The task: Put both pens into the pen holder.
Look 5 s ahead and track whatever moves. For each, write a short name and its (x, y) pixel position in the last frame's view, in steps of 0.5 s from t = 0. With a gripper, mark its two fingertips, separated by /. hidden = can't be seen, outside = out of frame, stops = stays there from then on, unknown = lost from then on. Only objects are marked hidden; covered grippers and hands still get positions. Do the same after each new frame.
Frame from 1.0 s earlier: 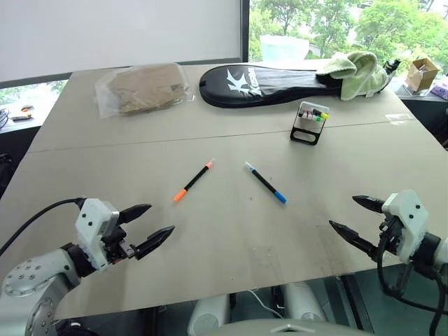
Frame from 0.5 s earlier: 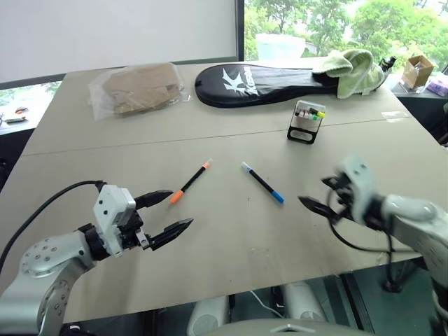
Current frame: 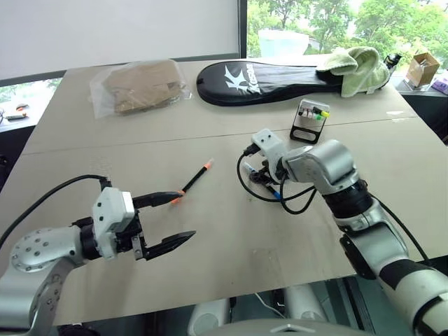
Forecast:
black pen with blue cap: (264, 182) (276, 187) (287, 191) (297, 195) (290, 194) (286, 163) (310, 89) (311, 79) (304, 92) (305, 112) (307, 117)
left gripper: (183, 195)/(197, 232) (188, 183)/(204, 216) (192, 172)/(211, 201) (195, 163)/(216, 190) (195, 168)/(216, 195) (193, 171)/(216, 196) (196, 153)/(219, 178) (196, 148)/(220, 173) (196, 148)/(220, 172) (197, 148)/(220, 172) (197, 153)/(218, 177)
right gripper: (250, 177)/(263, 168) (261, 180)/(271, 173) (272, 184)/(280, 178) (281, 186)/(286, 182) (265, 190)/(277, 179) (274, 145)/(279, 141) (309, 67)/(316, 67) (310, 59)/(317, 60) (296, 74)/(328, 63) (299, 90)/(335, 79) (293, 125)/(322, 104)

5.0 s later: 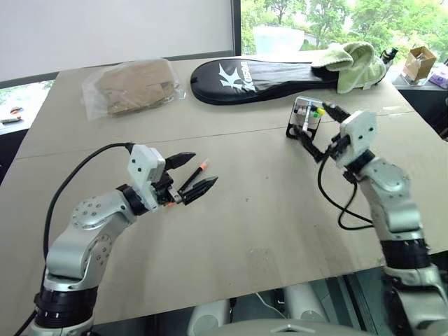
black pen with orange cap: (189, 182) (190, 182) (191, 181) (191, 181) (196, 179) (195, 178) (214, 167) (236, 169) (245, 169) (276, 144) (295, 123)
left gripper: (197, 153)/(218, 177) (198, 158)/(218, 183) (199, 161)/(217, 189) (201, 160)/(220, 189) (178, 165)/(203, 182) (181, 183)/(197, 197) (208, 172)/(210, 176) (224, 176)/(226, 181) (227, 176)/(230, 186) (224, 160)/(234, 178) (222, 149)/(238, 171)
right gripper: (293, 125)/(322, 104) (298, 135)/(321, 113) (298, 127)/(321, 104) (300, 113)/(321, 90) (292, 166)/(306, 141) (274, 190)/(295, 168) (242, 167)/(262, 159) (222, 160)/(236, 155) (233, 158)/(242, 154) (270, 132)/(277, 129) (291, 111)/(298, 109)

